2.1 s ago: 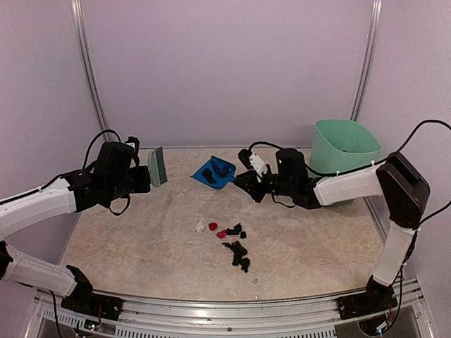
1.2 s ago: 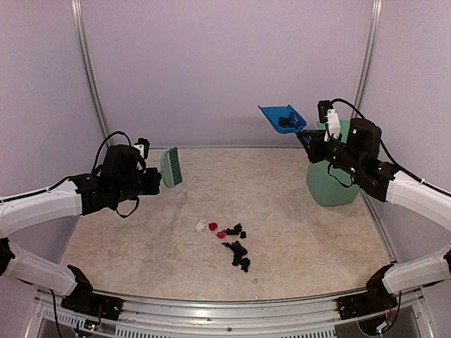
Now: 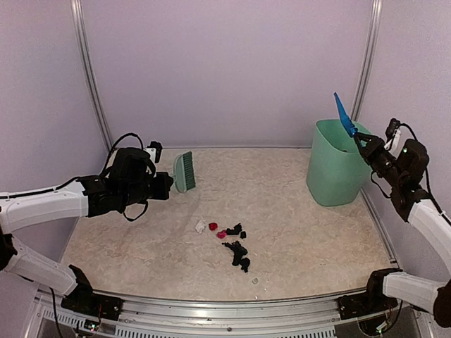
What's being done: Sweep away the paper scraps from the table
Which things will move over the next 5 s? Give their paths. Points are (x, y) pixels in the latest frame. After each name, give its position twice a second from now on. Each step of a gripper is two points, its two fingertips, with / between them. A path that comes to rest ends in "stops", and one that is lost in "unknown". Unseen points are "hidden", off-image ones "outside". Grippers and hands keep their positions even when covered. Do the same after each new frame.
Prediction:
green hand brush: (180, 174) (182, 174) (182, 172) (188, 174) (211, 195) (232, 224) (221, 215) (194, 190) (165, 173) (149, 184) (154, 196)
blue dustpan: (347, 120) (349, 119) (348, 115) (336, 107) (309, 111) (297, 123) (290, 132) (273, 154) (256, 181) (251, 207) (246, 231)
white paper scrap: (201, 227) (201, 227) (201, 227) (201, 227) (201, 227) (201, 227) (198, 226) (190, 224) stops
red paper scrap: (213, 226) (213, 226) (213, 226) (213, 226) (213, 226) (213, 226) (206, 223) (185, 209) (180, 208) stops
pink paper scrap: (221, 234) (221, 234) (221, 234) (221, 234) (221, 234) (220, 233) (209, 226) (189, 210) stops
black paper scrap: (235, 230) (235, 230) (235, 230) (235, 230) (235, 230) hidden hidden hidden (197, 202) stops
large black paper scrap: (236, 251) (236, 251) (236, 251) (236, 251) (236, 251) (234, 248) (221, 234) (199, 216) stops
tiny black paper scrap: (243, 234) (243, 234) (243, 234) (243, 234) (243, 234) hidden hidden hidden (207, 202) stops
robot's left gripper: (170, 180)/(172, 180) (171, 181)/(173, 181) (171, 179)/(173, 179) (170, 177)/(172, 177) (197, 199)/(199, 199) (215, 229)/(216, 230) (203, 212)/(204, 213) (186, 187)/(188, 188) (154, 180)/(156, 180) (140, 190)/(142, 190) (147, 202)/(149, 202)
robot's right gripper: (356, 134)/(357, 136) (357, 134)/(357, 137) (358, 134)/(356, 137) (354, 121)/(354, 124) (320, 127)/(320, 128) (313, 135)/(315, 136) (306, 143)/(308, 143) (286, 166)/(288, 165) (274, 187)/(276, 186) (268, 212)/(271, 210) (263, 236)/(265, 233)

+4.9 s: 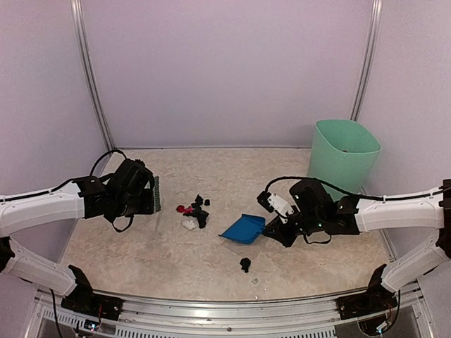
green hand brush: (152, 195) (168, 199) (187, 199) (201, 199) (197, 187) (195, 182) (210, 192) (212, 192) (193, 173) (165, 170) (165, 170)
blue dustpan: (247, 230) (241, 232) (230, 225) (224, 220) (224, 220) (225, 219) (228, 216) (231, 215) (232, 212) (233, 194) (244, 160)
red paper scrap: (180, 208) (183, 209) (196, 211) (216, 213) (221, 211) (221, 210) (224, 208) hidden (221, 209) (220, 191) (233, 157)
pink paper scrap: (188, 210) (189, 210) (198, 214) (212, 218) (218, 216) (218, 216) (221, 213) (223, 214) (220, 211) (220, 193) (233, 159)
black paper scrap: (197, 202) (197, 202) (205, 204) (218, 206) (220, 206) (220, 205) (224, 203) (230, 204) (232, 202) (234, 184) (249, 151)
large black paper scrap: (199, 216) (200, 217) (208, 220) (220, 222) (226, 218) (227, 217) (230, 215) (233, 213) (232, 211) (232, 194) (245, 160)
tiny black paper scrap: (207, 202) (207, 202) (211, 202) (218, 202) (218, 202) (218, 202) (220, 202) hidden (228, 198) hidden (220, 202)
robot's left gripper: (145, 200)/(147, 200) (160, 203)/(162, 203) (182, 201)/(184, 202) (193, 203)/(195, 203) (179, 185)/(181, 185) (187, 184)/(189, 184) (203, 194)/(204, 194) (204, 196)/(206, 196) (182, 176)/(184, 176) (155, 174)/(157, 174) (155, 176)/(157, 176)
robot's right gripper: (263, 233)/(266, 230) (258, 237)/(261, 235) (243, 230)/(245, 227) (239, 225)/(241, 222) (240, 227)/(242, 224) (240, 226)/(243, 223) (243, 223)/(246, 220) (247, 224)/(249, 222) (247, 223)/(249, 220) (246, 207)/(249, 205) (256, 171)/(259, 170)

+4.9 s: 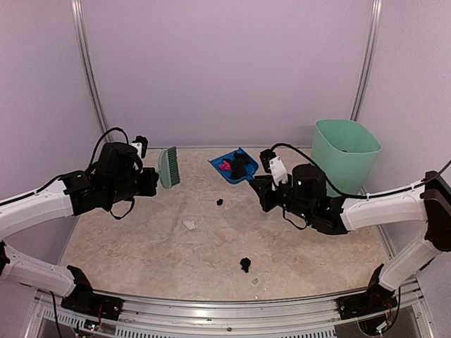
green hand brush: (165, 170) (167, 170) (168, 170) (168, 170) (168, 170) (174, 171) (216, 198) (242, 238) (239, 248) (220, 224) (203, 207)
blue dustpan: (237, 168) (275, 131) (318, 112) (335, 114) (345, 119) (342, 119) (324, 101) (298, 114) (295, 119) (295, 120) (287, 126)
red paper scrap: (225, 164) (266, 127) (308, 106) hidden (345, 142) hidden hidden hidden hidden hidden hidden
pink paper scrap: (225, 166) (267, 129) (309, 108) hidden (347, 144) hidden hidden hidden hidden hidden hidden
black paper scrap: (241, 158) (281, 124) (324, 110) (341, 116) hidden hidden hidden hidden hidden hidden hidden
large black paper scrap: (237, 168) (276, 129) (321, 112) (339, 115) (349, 138) hidden hidden hidden hidden hidden hidden
robot's left gripper: (155, 176)/(157, 176) (156, 177)/(158, 177) (157, 177)/(159, 177) (157, 177)/(159, 177) (157, 177)/(159, 177) (160, 177)/(162, 177) (199, 202)/(201, 203) (221, 236)/(222, 237) (219, 243)/(220, 245) (208, 225)/(209, 226) (195, 208)/(197, 209)
robot's right gripper: (251, 181)/(255, 179) (287, 143)/(290, 143) (330, 122)/(333, 124) (347, 128)/(348, 131) (355, 128)/(354, 131) (350, 132)/(349, 136) (336, 111)/(336, 114) (309, 124)/(310, 126) (309, 128)/(311, 130) (309, 128)/(311, 130) (306, 131)/(308, 132)

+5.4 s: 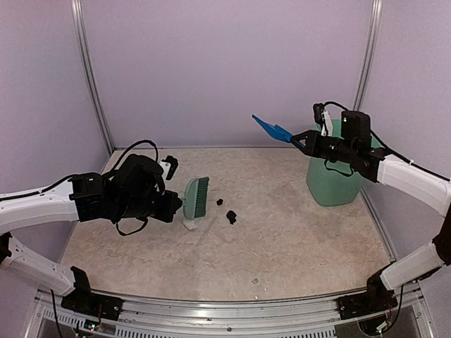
green hand brush: (192, 199) (173, 215) (180, 212) (197, 201) (192, 200) (189, 219) (196, 219) (201, 204) (195, 189) (207, 182) (214, 195)
blue dustpan: (277, 132) (269, 142) (270, 163) (271, 197) (270, 216) (272, 216) (273, 219) (266, 229) (254, 237) (239, 230) (234, 227)
white paper scrap: (190, 225) (190, 225) (198, 225) (209, 225) (210, 225) (211, 224) (214, 221) (217, 217) stops
robot's left gripper: (178, 203)/(180, 204) (158, 221)/(160, 221) (169, 215)/(171, 216) (198, 200)/(200, 200) (180, 204)/(182, 204) (174, 231)/(176, 231) (184, 227)/(186, 227) (195, 206)/(197, 206) (183, 191)/(185, 191) (199, 183)/(201, 184) (207, 196)/(208, 197)
robot's right gripper: (291, 139)/(294, 140) (285, 145)/(288, 145) (281, 168)/(284, 167) (288, 200)/(292, 199) (284, 221)/(287, 219) (286, 224)/(289, 222) (285, 223)/(288, 221) (280, 231)/(283, 229) (268, 246)/(271, 243) (253, 239)/(256, 237) (249, 235)/(252, 232)

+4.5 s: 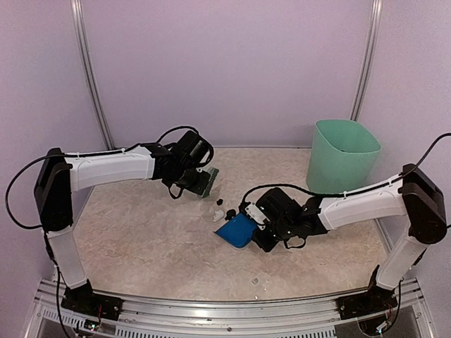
green hand brush: (206, 182) (214, 195) (222, 205) (218, 199) (213, 193) (177, 179) (157, 172) stops
blue dustpan: (239, 230) (234, 227) (233, 222) (234, 220) (236, 218) (234, 211) (235, 191) (256, 158) (289, 130) (324, 121) (349, 114)
white paper scrap: (218, 215) (218, 216) (228, 223) (231, 224) (234, 221) (232, 213) (233, 194) (254, 160) (291, 134) hidden hidden
tiny black paper scrap: (220, 202) (221, 204) (232, 214) (234, 217) (232, 215) (230, 207) (231, 187) (253, 153) (291, 127) hidden hidden
rounded black paper scrap: (230, 215) (227, 212) (236, 216) (239, 217) (241, 215) (240, 208) (242, 189) (264, 157) (296, 132) hidden hidden
robot's left gripper: (199, 183)/(201, 184) (207, 196)/(208, 197) (215, 205)/(217, 206) (207, 197)/(209, 198) (201, 194)/(203, 195) (159, 175)/(161, 176) (146, 179)/(148, 179) (147, 180)/(149, 180) stops
robot's right gripper: (253, 239)/(256, 237) (249, 235)/(252, 232) (247, 230)/(250, 228) (247, 229)/(250, 227) (249, 228)/(252, 226) (249, 225)/(252, 223) (244, 201)/(248, 199) (265, 167)/(269, 166) (304, 140)/(308, 140) (345, 124)/(347, 126) (357, 130)/(357, 133)

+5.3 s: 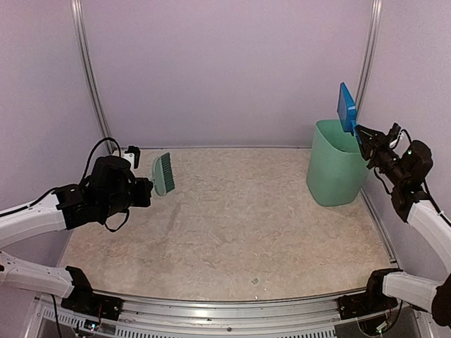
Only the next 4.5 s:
green hand brush: (160, 177) (161, 175) (162, 175) (165, 174) (168, 171) (184, 165) (200, 169) (203, 172) (202, 176) (202, 179)
blue dustpan: (348, 112) (349, 108) (334, 101) (300, 104) (264, 127) (255, 158) (252, 171) (251, 173) stops
robot's left gripper: (149, 184)/(151, 184) (149, 184)/(151, 184) (150, 182)/(152, 182) (155, 182)/(157, 182) (159, 176)/(161, 176) (175, 167)/(177, 167) (190, 172)/(191, 171) (188, 175)/(191, 173) (180, 181)/(191, 176) (165, 173)/(185, 166)
robot's right gripper: (357, 127)/(357, 130) (360, 125)/(359, 128) (355, 110)/(355, 113) (308, 110)/(309, 111) (273, 136)/(276, 136) (263, 165)/(266, 164) (260, 175)/(263, 174) (258, 176)/(261, 176) (253, 177)/(261, 175) (251, 159)/(262, 156)

